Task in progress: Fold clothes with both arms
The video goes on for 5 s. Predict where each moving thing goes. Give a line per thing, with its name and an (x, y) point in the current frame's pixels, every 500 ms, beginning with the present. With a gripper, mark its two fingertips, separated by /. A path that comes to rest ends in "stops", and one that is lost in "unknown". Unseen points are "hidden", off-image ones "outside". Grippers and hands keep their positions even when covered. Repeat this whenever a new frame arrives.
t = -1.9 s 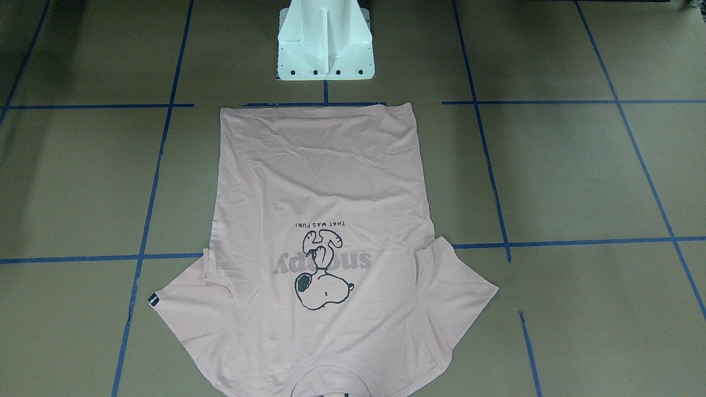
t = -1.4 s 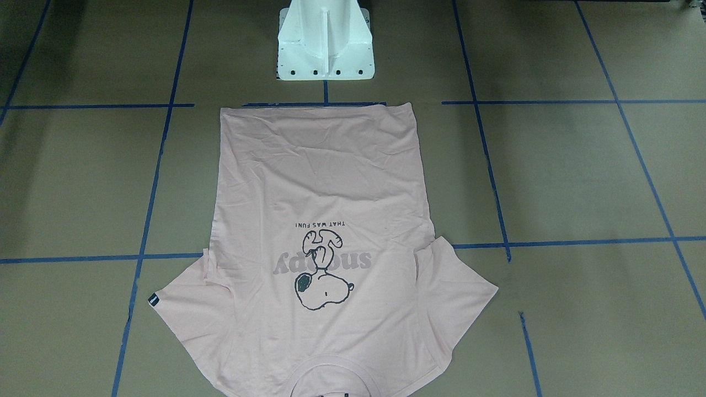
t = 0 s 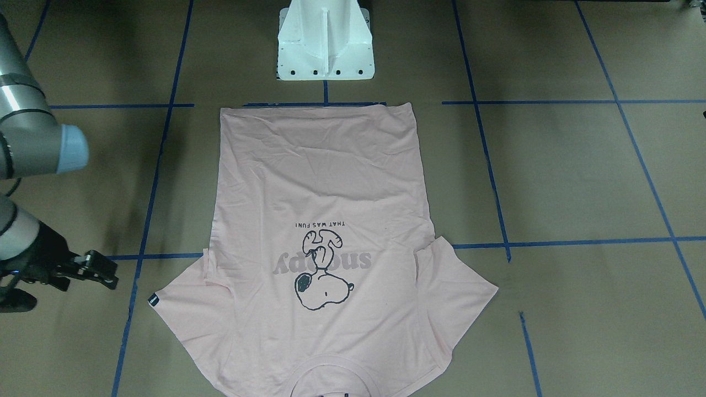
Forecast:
robot's right gripper: (111, 285)/(65, 288) (165, 304)/(126, 300) (172, 302)/(136, 298) (169, 302)/(142, 299) (158, 301)/(158, 301) (158, 305)/(158, 305) (162, 311)/(140, 308) (164, 310)/(135, 306) (160, 309)/(142, 307) (157, 309)/(156, 309) (222, 306)/(221, 306)

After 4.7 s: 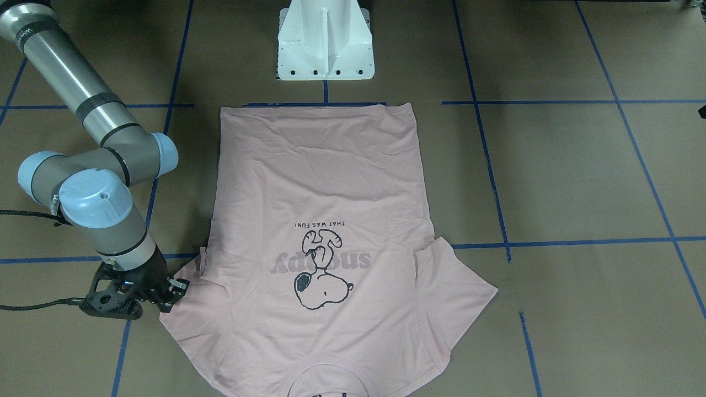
robot's left gripper: outside/(704, 118) outside/(704, 116) outside/(702, 120) (689, 186)/(652, 178) (589, 251)/(552, 254) (536, 288)/(502, 292) (513, 298)/(486, 301) (505, 296)/(484, 298) (490, 297)/(490, 297) (447, 290)/(447, 290) (407, 301)/(407, 301)
robot's right gripper: (169, 311)/(168, 311) (244, 306)/(243, 306) (262, 316)/(248, 314) (277, 290)/(234, 290) (240, 249)/(197, 252) (205, 230)/(163, 234) (197, 229)/(155, 233) stops

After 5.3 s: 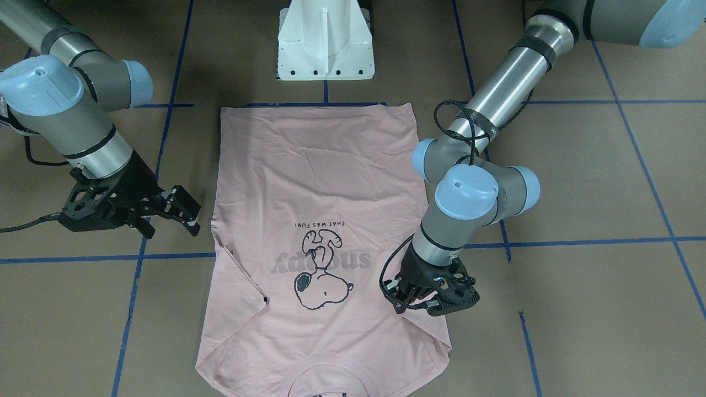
robot's left gripper: (398, 312)/(398, 312) (395, 299)/(384, 301) (393, 234)/(372, 234) (401, 205)/(380, 204) (402, 204)/(381, 204) (403, 205)/(381, 204) (403, 205)/(382, 205) (404, 205)/(383, 204) (409, 178)/(387, 179) (405, 132)/(385, 137) (424, 117)/(406, 124)
robot's right gripper: (197, 234)/(155, 237) (206, 229)/(166, 230) (247, 173)/(215, 168) (254, 126)/(230, 120) (244, 121)/(223, 114) (238, 121)/(217, 112) (234, 120)/(217, 113) (228, 116)/(227, 115) (232, 109)/(232, 109) stops

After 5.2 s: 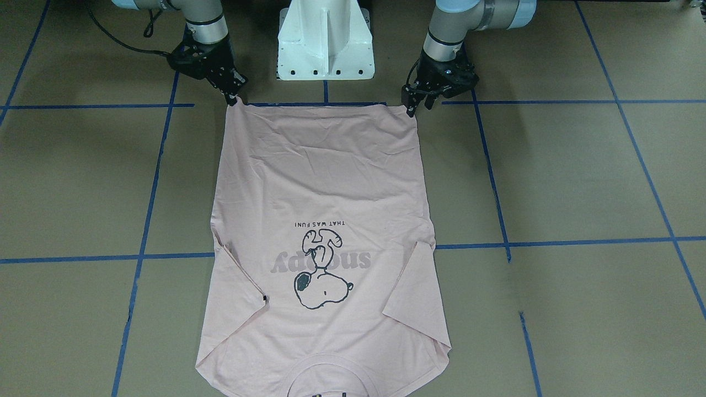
pink Snoopy T-shirt: (323, 259) (323, 259) (323, 259) (323, 259) (323, 257) (323, 253) (323, 249) (325, 261) (326, 273) (326, 281) (325, 284)
robot's left gripper: (427, 112)/(409, 119) (423, 107)/(407, 113) (416, 107)/(403, 111) (409, 110)/(409, 110) (405, 92)/(405, 92) (400, 64)/(400, 64) (403, 112)/(403, 112) (439, 173)/(439, 173) (457, 190)/(456, 190) (466, 249)/(466, 249) (462, 294)/(461, 295)
robot's right gripper: (233, 106)/(233, 106) (234, 106)/(234, 105) (234, 106)/(233, 106) (235, 106)/(234, 105) (230, 100)/(229, 100) (217, 86)/(217, 86) (225, 135)/(225, 135) (201, 201)/(201, 201) (189, 239)/(189, 239) (186, 298)/(186, 298) (195, 325)/(195, 325)

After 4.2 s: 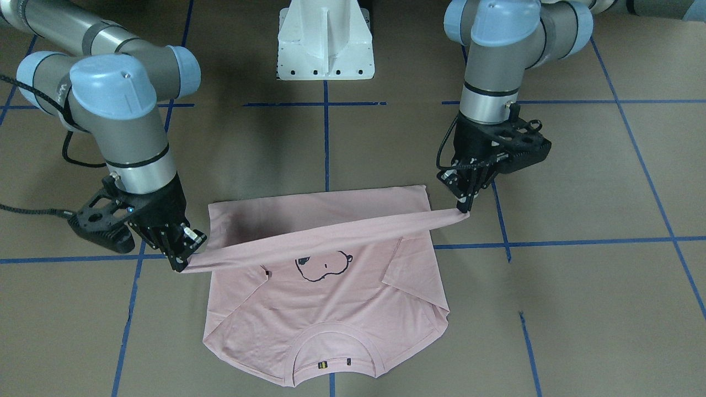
pink Snoopy T-shirt: (327, 279) (326, 282) (326, 285) (326, 287) (327, 288) (327, 288) (327, 288) (327, 288) (326, 287) (322, 281) (311, 262)
robot's left gripper: (464, 215)/(464, 215) (464, 275)/(463, 275) (464, 310)/(463, 310) (461, 322)/(456, 324) (464, 321)/(455, 325) (472, 293)/(461, 296) (476, 275)/(465, 278) (477, 275)/(465, 277) (477, 275)/(465, 278) (477, 275)/(465, 278) (472, 272)/(460, 275)
robot's right gripper: (182, 272)/(182, 272) (191, 313)/(190, 313) (200, 334)/(200, 334) (201, 341)/(201, 341) (202, 344)/(200, 343) (228, 327)/(194, 314) (232, 232)/(199, 220) (233, 220)/(210, 211) (228, 220)/(209, 212) (215, 215)/(215, 215) (218, 155)/(217, 155)

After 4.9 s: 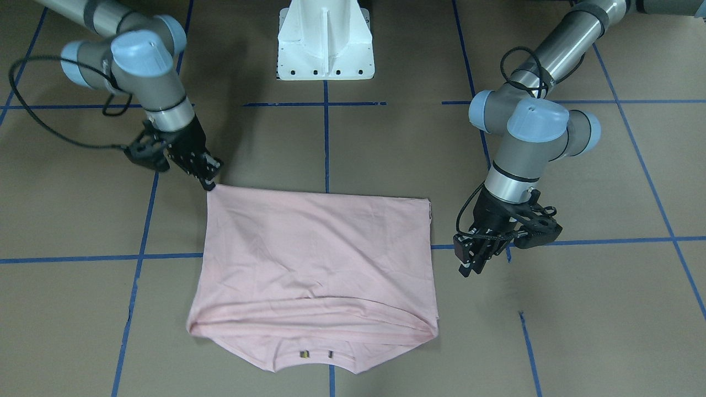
pink Snoopy T-shirt: (318, 276) (270, 178) (263, 157) (261, 151) (261, 151) (261, 151) (261, 151) (269, 153) (287, 159) (314, 180) (349, 216)
robot's left gripper: (474, 273)/(462, 276) (447, 244)/(435, 246) (416, 182)/(392, 185) (392, 134)/(364, 141) (387, 139)/(368, 146) (389, 147)/(371, 154) (383, 151)/(371, 156) (378, 155)/(373, 157) (394, 159)/(394, 159) (429, 212)/(428, 212) (454, 306)/(454, 306)
robot's right gripper: (214, 170)/(214, 170) (227, 69)/(226, 69) (238, 37)/(224, 34) (233, 72)/(205, 66) (225, 86)/(198, 79) (226, 88)/(198, 81) (225, 90)/(198, 83) (225, 90)/(198, 83) (225, 90)/(198, 83) (225, 92)/(198, 85) (238, 92)/(212, 86)

